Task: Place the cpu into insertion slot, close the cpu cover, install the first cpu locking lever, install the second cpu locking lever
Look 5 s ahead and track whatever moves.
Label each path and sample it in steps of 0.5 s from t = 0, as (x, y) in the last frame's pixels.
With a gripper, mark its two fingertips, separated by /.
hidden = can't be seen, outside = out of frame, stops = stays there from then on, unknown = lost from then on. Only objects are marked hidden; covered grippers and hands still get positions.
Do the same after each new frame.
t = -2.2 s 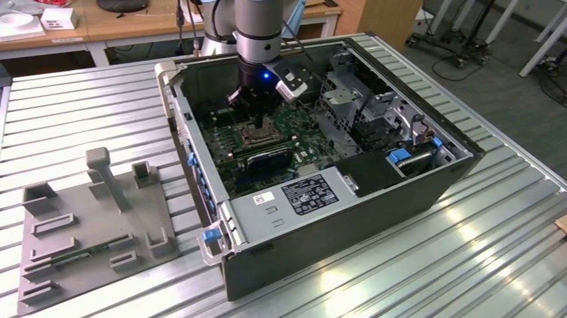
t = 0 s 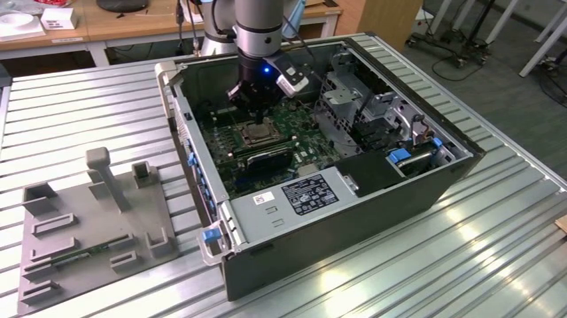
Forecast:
gripper: (259, 123)/(259, 124) (259, 122)/(259, 122) (259, 121)/(259, 122) (259, 121)/(259, 122) (256, 122)/(256, 122) (252, 124)/(252, 124) (249, 124)/(249, 124) (249, 124)/(249, 124) (249, 120)/(249, 120) stops

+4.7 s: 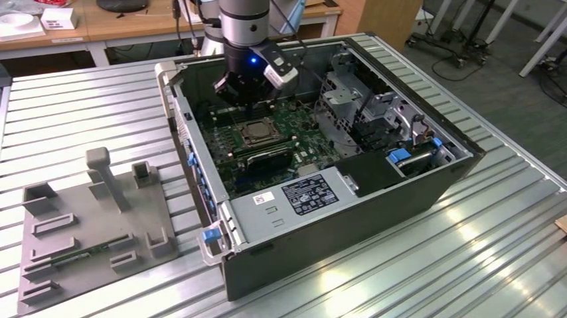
gripper: (249, 119)/(249, 119) (245, 120)/(245, 120) (237, 122)/(237, 122) (237, 122)/(237, 122) (237, 120)/(237, 120) (237, 119)/(237, 119) (235, 115)/(234, 115) (233, 113)/(233, 113) (230, 114)/(230, 114) stops

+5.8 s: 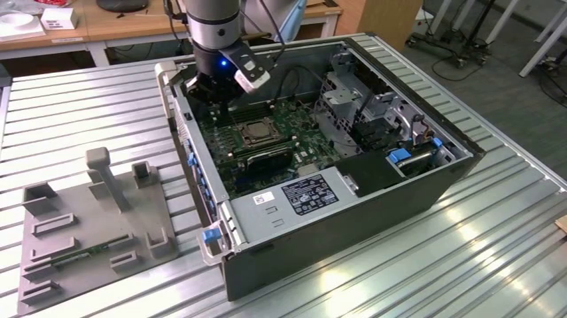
metal cpu locking lever: (233, 116) (233, 116) (233, 116) (233, 116) (233, 116) (233, 116) (235, 114) (239, 113) (247, 113) stops
gripper: (225, 115)/(225, 115) (225, 114)/(224, 114) (224, 113)/(224, 113) (224, 112)/(224, 113) (223, 112)/(223, 112) (223, 111)/(223, 111) (229, 110)/(229, 110) (235, 109)/(235, 109) stops

